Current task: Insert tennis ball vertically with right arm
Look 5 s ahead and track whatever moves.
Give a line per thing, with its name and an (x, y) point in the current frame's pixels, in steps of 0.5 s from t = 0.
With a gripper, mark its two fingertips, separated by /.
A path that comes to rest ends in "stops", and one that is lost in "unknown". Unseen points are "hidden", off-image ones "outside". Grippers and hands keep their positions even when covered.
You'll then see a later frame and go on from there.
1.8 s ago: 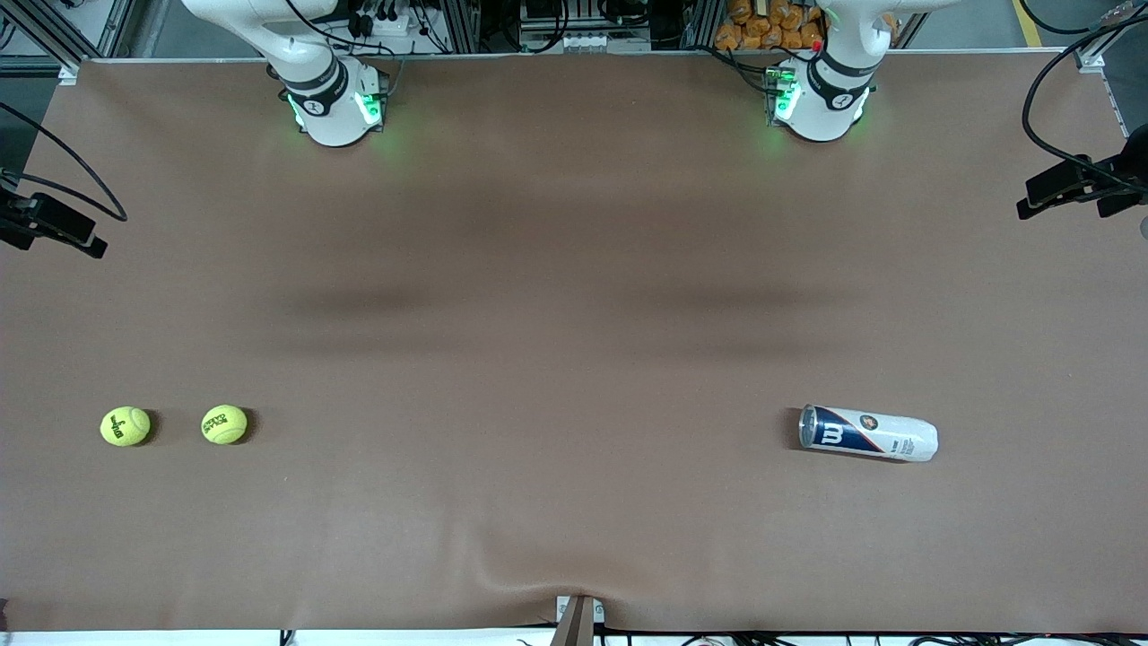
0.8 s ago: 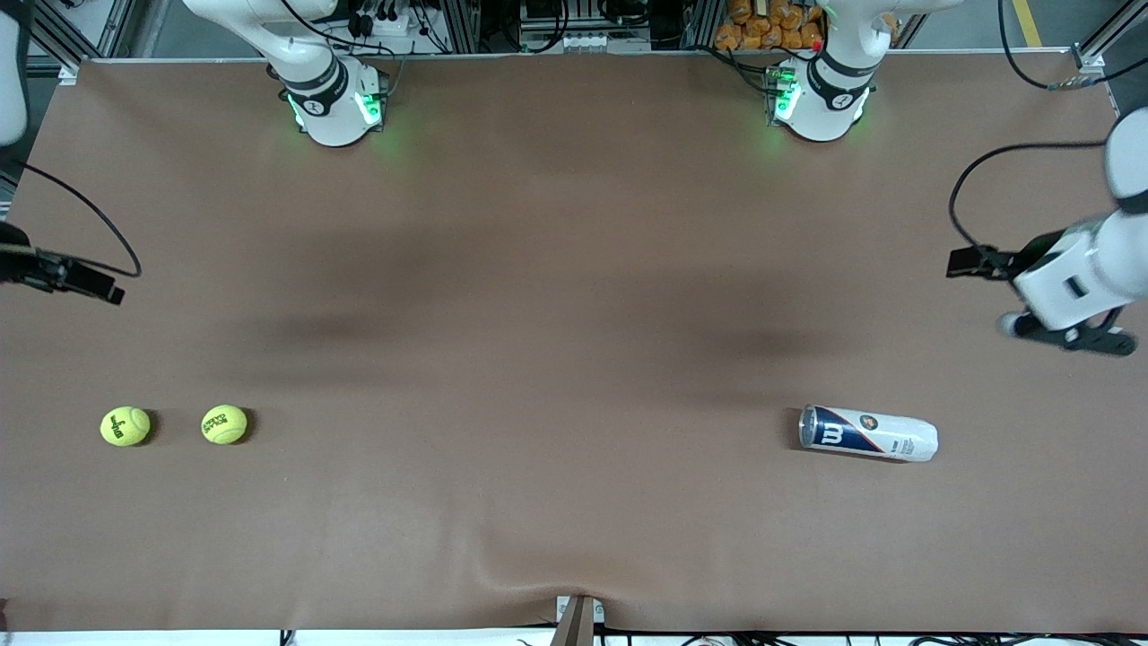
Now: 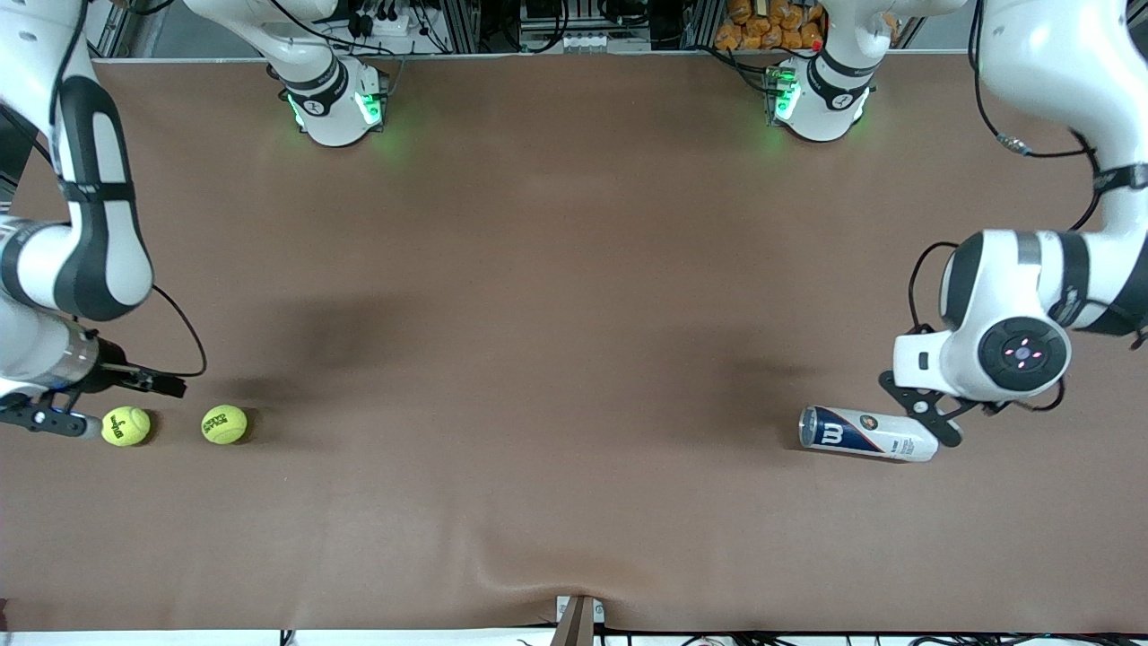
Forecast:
yellow tennis ball: (224, 424) (224, 424) (224, 424) (228, 425) (232, 428) (227, 430) (184, 413) (114, 359) (51, 306) stops
white and blue tennis ball can: (868, 432) (868, 432) (868, 432) (868, 432) (868, 433) (868, 434) (867, 438) (798, 430) (705, 414) (582, 388) (520, 383)
robot's left gripper: (921, 350)/(969, 391) (906, 388)/(933, 437) (902, 406)/(920, 456) (897, 408)/(911, 457) (892, 408)/(905, 456) (892, 410)/(904, 456) (895, 422)/(904, 454) (839, 435)/(845, 466) (728, 405)/(737, 436) (597, 373)/(613, 402) (526, 381)/(546, 407)
robot's right gripper: (125, 380)/(178, 391) (159, 408)/(206, 420) (189, 415)/(233, 426) (211, 425)/(257, 433) (210, 426)/(254, 432) (215, 431)/(248, 435) (170, 410)/(206, 416) (94, 355)/(135, 363) (39, 300)/(85, 309) stops

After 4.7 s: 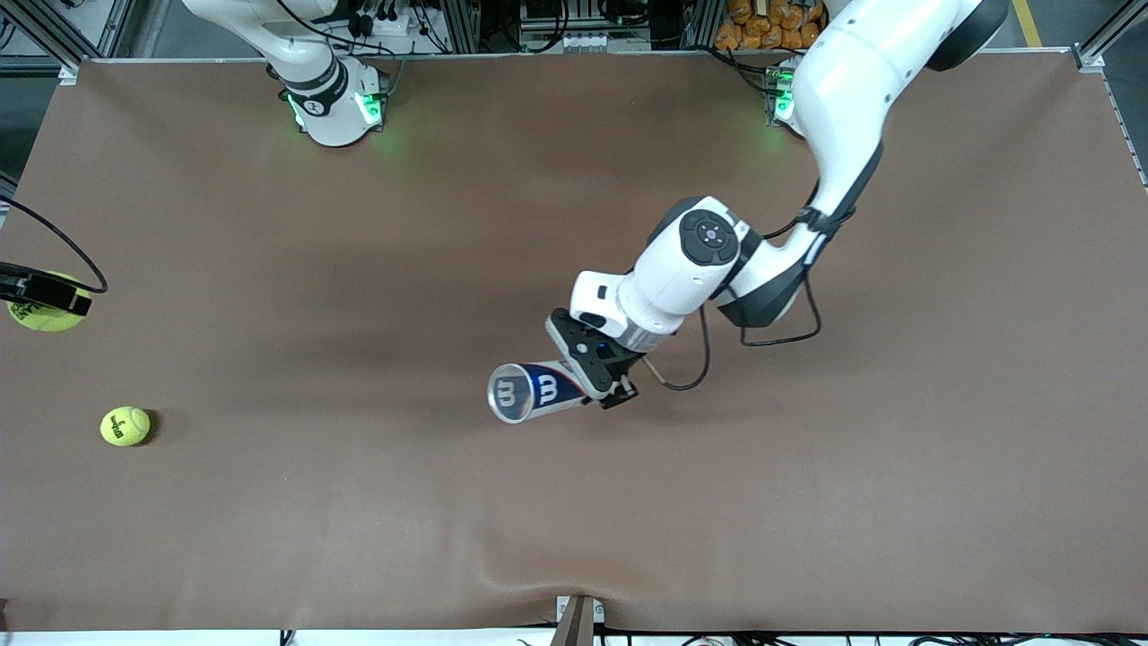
yellow tennis ball: (47, 301) (50, 302) (64, 304) (182, 329) (321, 354) (432, 355) (454, 355) (464, 358) (477, 364) (483, 364) (487, 364)
white and blue tennis ball can: (547, 386) (505, 381) (491, 364) stops
robot's left gripper: (565, 377)/(584, 405) (505, 379)/(525, 404) (484, 371)/(504, 395) (484, 364)/(504, 386) stops
robot's right gripper: (39, 299)/(85, 307) (41, 299)/(87, 307) (53, 300)/(98, 311) (171, 320)/(209, 341) (316, 345)/(349, 372) (420, 341)/(450, 368) (443, 338)/(472, 365) (448, 338)/(480, 366) (448, 329)/(489, 367) (390, 315)/(433, 355) (200, 310)/(253, 347)

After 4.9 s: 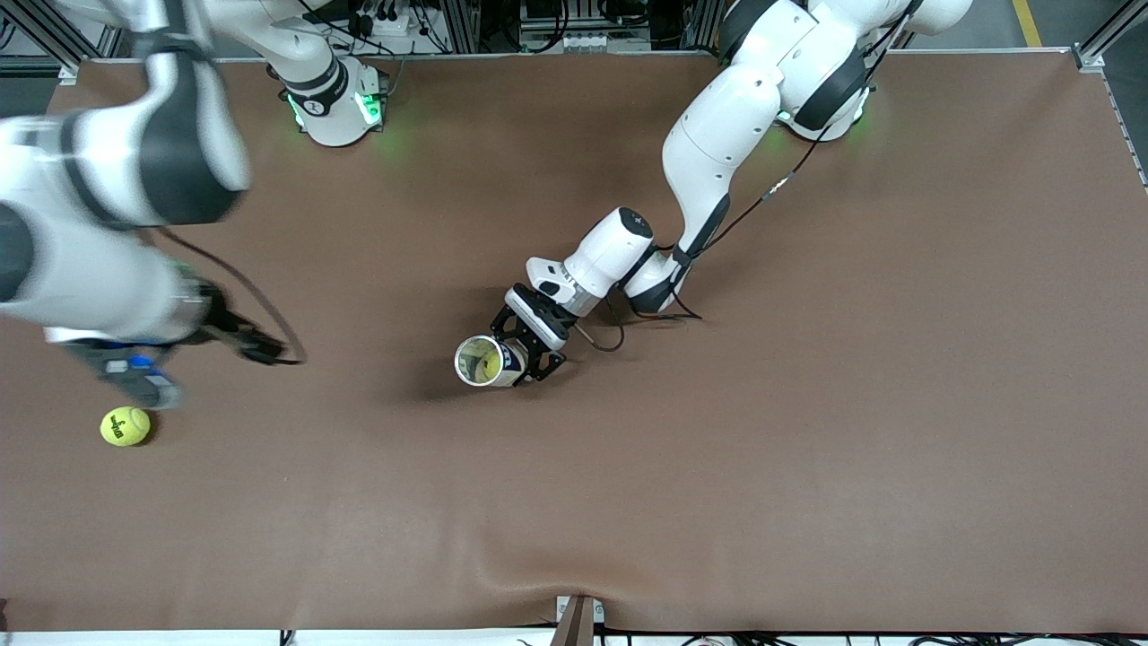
yellow tennis ball: (486, 364) (494, 360) (506, 350) stops
yellow tennis ball: (126, 425) (126, 425) (126, 425) (126, 425) (126, 425) (126, 425) (129, 426) (122, 433) (111, 396) (100, 359) (186, 344)
white and blue tennis ball can: (493, 361) (497, 358) (504, 348) stops
robot's right gripper: (230, 309)/(282, 347) (61, 323)/(115, 354) (20, 366)/(70, 394) (54, 399)/(105, 414) (88, 410)/(139, 414) (104, 419)/(154, 421) (112, 423)/(148, 424) (106, 431)/(143, 433) (63, 398)/(103, 406) (75, 347)/(115, 360) (184, 330)/(219, 351)

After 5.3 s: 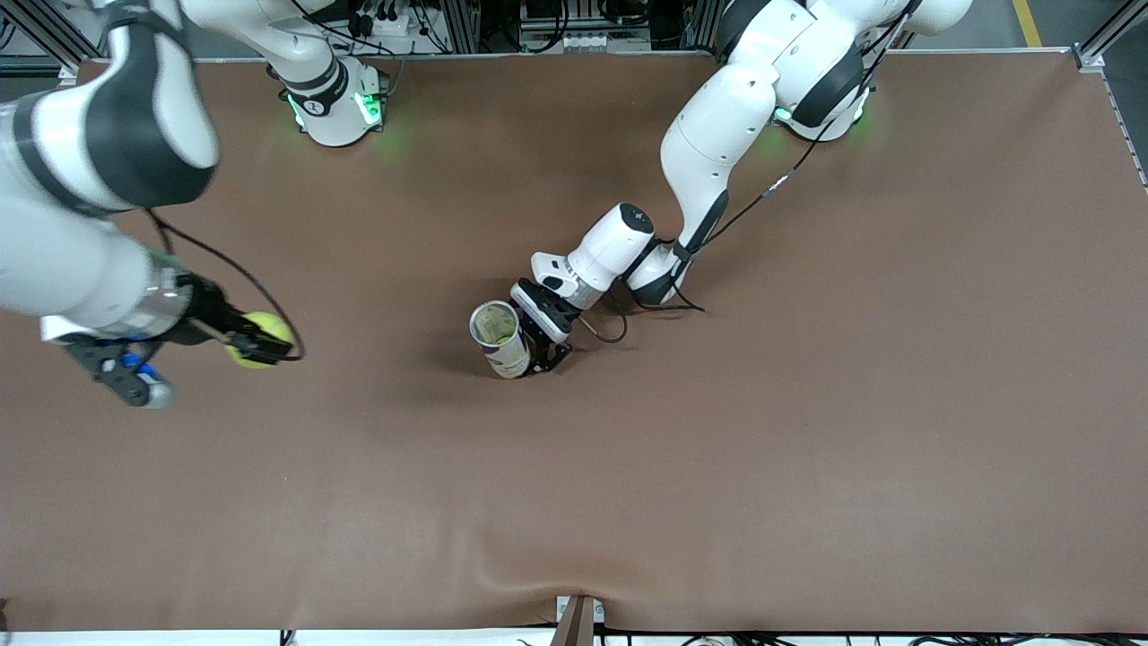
yellow tennis ball: (260, 339) (382, 336) (457, 328) (481, 325) (493, 327) (493, 327) (493, 326) (493, 324) (493, 323) (495, 327) (499, 332)
robot's right gripper: (258, 325)/(291, 350) (378, 320)/(409, 347) (454, 308)/(485, 333) (473, 305)/(505, 329) (482, 305)/(513, 327) (473, 300)/(517, 333) (468, 303)/(512, 336) (448, 286)/(493, 316) (468, 299)/(477, 306) (486, 319)/(487, 320) (493, 336)/(494, 336)

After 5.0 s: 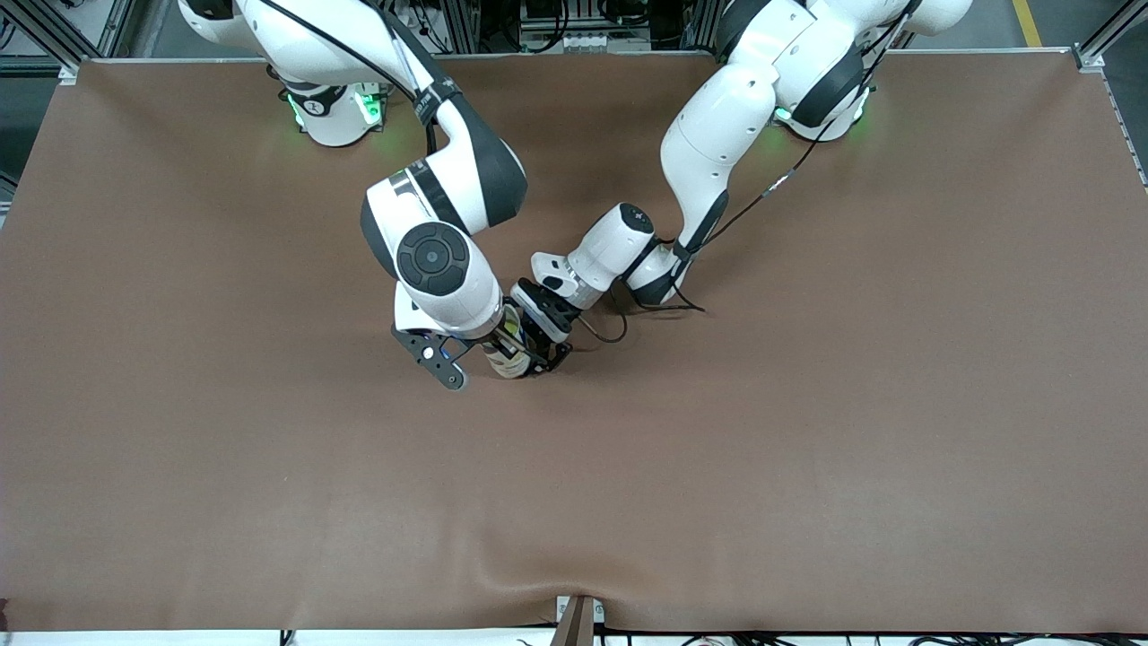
robot's left gripper: (493, 346)/(522, 377) (493, 344)/(525, 378) (489, 342)/(521, 376) (496, 336)/(528, 370) (511, 327)/(543, 362) (539, 315)/(574, 350) (612, 314)/(653, 347) (763, 364)/(819, 388) (906, 357)/(974, 367) (973, 322)/(1041, 320) (1002, 274)/(1076, 275)
robot's right gripper: (493, 336)/(494, 337) (488, 332)/(488, 333) (385, 304)/(386, 305) (165, 283)/(166, 284) (76, 279)/(90, 283) (40, 275)/(103, 293) (44, 285)/(112, 303) (14, 273)/(92, 270) (12, 268)/(92, 263) (33, 255)/(114, 249) (37, 229)/(119, 221)

